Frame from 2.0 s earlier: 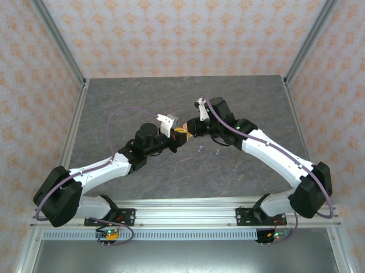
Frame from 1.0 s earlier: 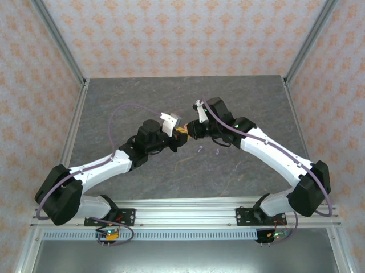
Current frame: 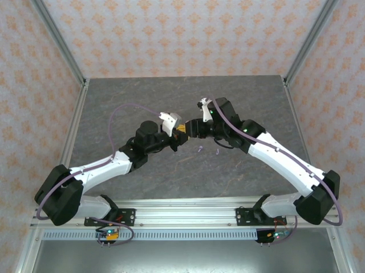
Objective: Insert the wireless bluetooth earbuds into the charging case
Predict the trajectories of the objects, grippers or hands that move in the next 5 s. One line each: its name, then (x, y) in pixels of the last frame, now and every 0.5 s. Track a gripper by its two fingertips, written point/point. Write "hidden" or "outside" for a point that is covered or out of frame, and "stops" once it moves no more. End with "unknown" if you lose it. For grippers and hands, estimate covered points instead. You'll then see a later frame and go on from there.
pink charging case: hidden (182, 122) (174, 123) (163, 127) (160, 129) stops
robot's left gripper: (188, 129)/(190, 131) (186, 127)/(188, 129) (171, 124)/(174, 126) (159, 129)/(162, 131) (158, 131)/(161, 133) stops
robot's right gripper: (187, 127)/(196, 125) (194, 124)/(200, 124) (194, 131)/(200, 130) (183, 138)/(187, 137) (177, 138)/(178, 138) (177, 142)/(177, 142) (177, 144)/(178, 144) (176, 146)/(177, 146) (172, 142)/(177, 141) (170, 144)/(177, 142) (170, 145)/(177, 143)

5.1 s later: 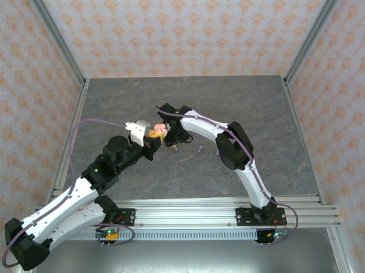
pink charging case: (161, 130) (161, 130) (161, 130) (161, 131) (162, 134) (165, 137) (172, 136) (179, 134) (187, 132) (188, 130) (188, 129)
pink earbud: (175, 147) (175, 147) (176, 147) (176, 147) (184, 146) (187, 137) (188, 131) (188, 126) stops
robot's left gripper: (158, 132)/(161, 134) (158, 132)/(161, 134) (158, 132)/(161, 134) (158, 133)/(161, 134) (160, 136)/(163, 138) (163, 139)/(166, 140) (169, 140)/(172, 141) (180, 136)/(183, 137) (185, 133)/(187, 134) (186, 130)/(188, 131) (186, 129)/(188, 131)
robot's right gripper: (170, 145)/(177, 143) (170, 146)/(176, 143) (171, 146)/(176, 144) (172, 146)/(176, 144) (180, 144)/(184, 143) (184, 134)/(187, 135) (186, 122)/(190, 123) (188, 116)/(192, 117) stops

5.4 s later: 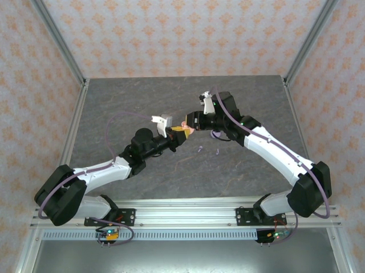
pink charging case: (188, 127) (188, 128) (187, 128) (187, 128) (186, 127) (185, 127) (184, 127) (184, 127) (185, 129) (187, 134) (187, 138)
pink earbud: (188, 126) (188, 127) (188, 128) (188, 129) (187, 130) (186, 129) (185, 128) (184, 127) (185, 129) (186, 134) (187, 138)
robot's left gripper: (186, 129)/(188, 130) (186, 129)/(188, 130) (185, 129)/(187, 130) (185, 129)/(187, 130) (185, 129)/(187, 130) (184, 130)/(186, 131) (183, 130)/(185, 131) (182, 129)/(185, 131) (183, 131)/(185, 132) (183, 136)/(186, 138) (185, 142)/(187, 145)
robot's right gripper: (186, 119)/(190, 119) (186, 121)/(190, 121) (187, 121)/(190, 122) (187, 123)/(190, 123) (186, 124)/(190, 124) (185, 126)/(192, 125) (186, 128)/(194, 128) (188, 128)/(196, 128) (191, 128)/(199, 127) (191, 126)/(199, 126) (194, 118)/(198, 119)

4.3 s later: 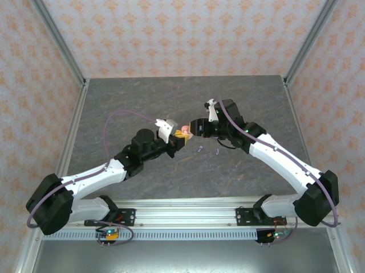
pink charging case: (186, 132) (187, 136) (187, 140) (187, 143) (187, 143) (186, 143) (185, 140) (184, 131) (182, 122) (184, 119) hidden
pink earbud: (186, 133) (186, 137) (187, 141) (187, 143) hidden hidden hidden hidden hidden hidden hidden
robot's left gripper: (184, 134)/(187, 136) (184, 140)/(186, 142) (185, 144)/(187, 147) (185, 144)/(187, 147) (186, 144)/(188, 147) (184, 143)/(186, 146) (183, 143)/(186, 145) (181, 131)/(184, 133) (179, 123)/(182, 123) (182, 120)/(184, 120) (183, 117)/(187, 116)
robot's right gripper: (191, 126)/(200, 126) (192, 123)/(197, 123) (191, 122)/(193, 122) (186, 132)/(188, 132) (185, 135)/(186, 135) (185, 135)/(187, 135) (186, 136)/(189, 136) (211, 124)/(217, 126) (217, 128)/(223, 130) (218, 131)/(224, 134) (219, 133)/(226, 135)

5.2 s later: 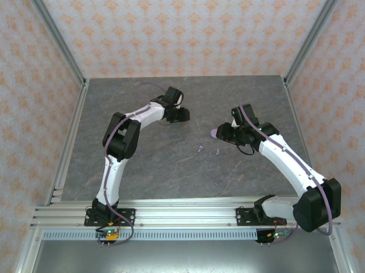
purple charging case: (215, 134) (215, 134) (215, 134) (215, 134) (209, 134) (199, 136) (192, 138) stops
robot's left gripper: (179, 119)/(187, 118) (167, 115)/(178, 115) (155, 125)/(167, 124) (149, 134)/(162, 133) (149, 134)/(162, 133) (149, 134)/(162, 133) (151, 135)/(163, 134) (152, 136)/(164, 135) (168, 132)/(175, 131) (179, 133)/(182, 133) (184, 137)/(186, 137)
robot's right gripper: (219, 134)/(227, 136) (218, 137)/(229, 139) (212, 133)/(224, 134) (210, 132)/(222, 132) (210, 133)/(221, 133) (201, 135)/(210, 134) (187, 139)/(195, 135) (187, 139)/(198, 135) (198, 136)/(208, 135) (202, 140)/(206, 140) (200, 138)/(204, 138)

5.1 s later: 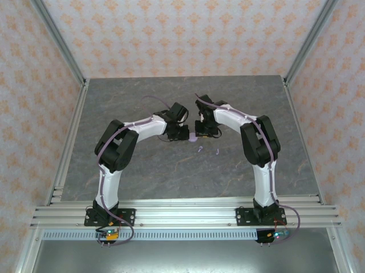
robot's left gripper: (184, 138)/(187, 138) (186, 145)/(190, 144) (184, 140)/(190, 140) (179, 131)/(186, 130) (184, 133)/(191, 132) (186, 136)/(192, 134) (187, 139)/(192, 137) (183, 135)/(190, 133) (183, 136)/(190, 133) (186, 138)/(192, 136) (188, 138)/(194, 136)

